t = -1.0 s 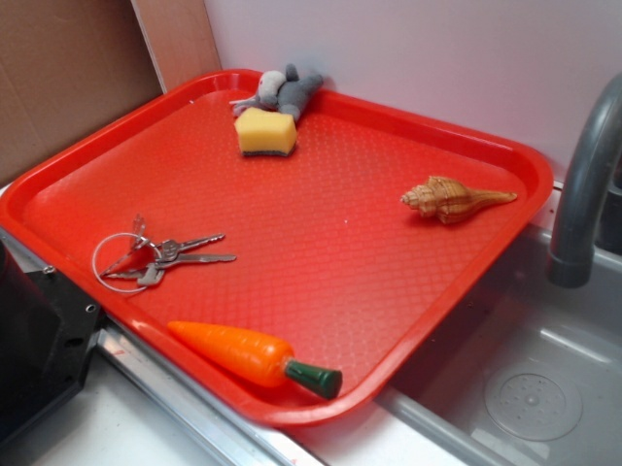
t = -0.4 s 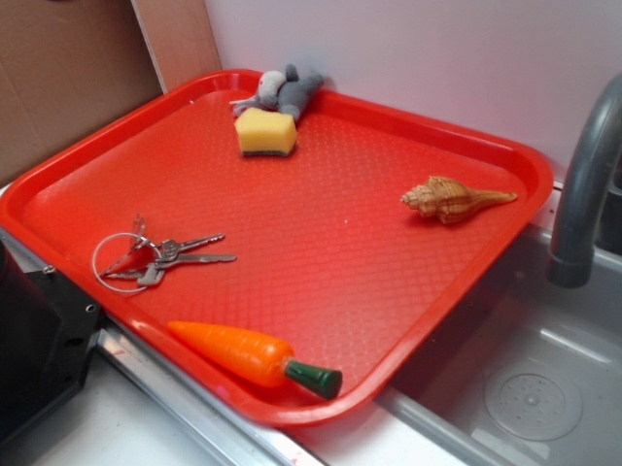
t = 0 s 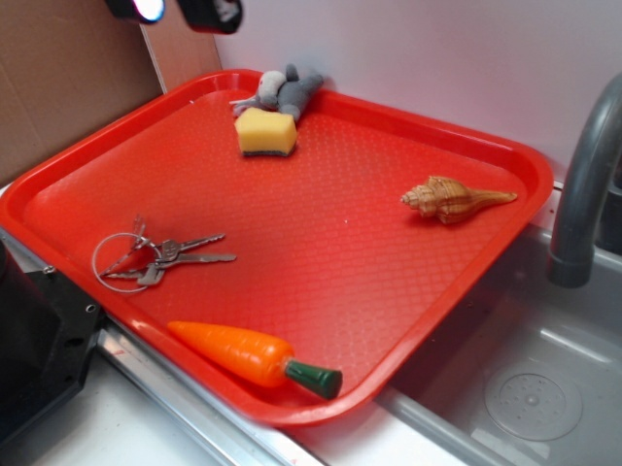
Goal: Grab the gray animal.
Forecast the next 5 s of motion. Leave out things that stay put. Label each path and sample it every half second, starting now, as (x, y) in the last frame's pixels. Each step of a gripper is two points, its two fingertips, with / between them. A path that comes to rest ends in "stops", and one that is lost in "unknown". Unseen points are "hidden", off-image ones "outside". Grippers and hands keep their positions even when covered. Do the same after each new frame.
gray plush animal: (283, 93) (283, 93) (283, 93) (283, 93) (283, 93) (283, 93) (286, 93) (283, 93) (250, 77) (185, 39) (145, 13)
robot's right gripper: (157, 22)/(219, 25) (175, 64)/(242, 49) (191, 67)/(256, 49) (232, 70)/(286, 36) (234, 94)/(289, 66) (242, 104)/(298, 81) (255, 106)/(302, 88) (270, 99)/(297, 89) (227, 75)/(246, 70) (155, 45)/(173, 43) outside

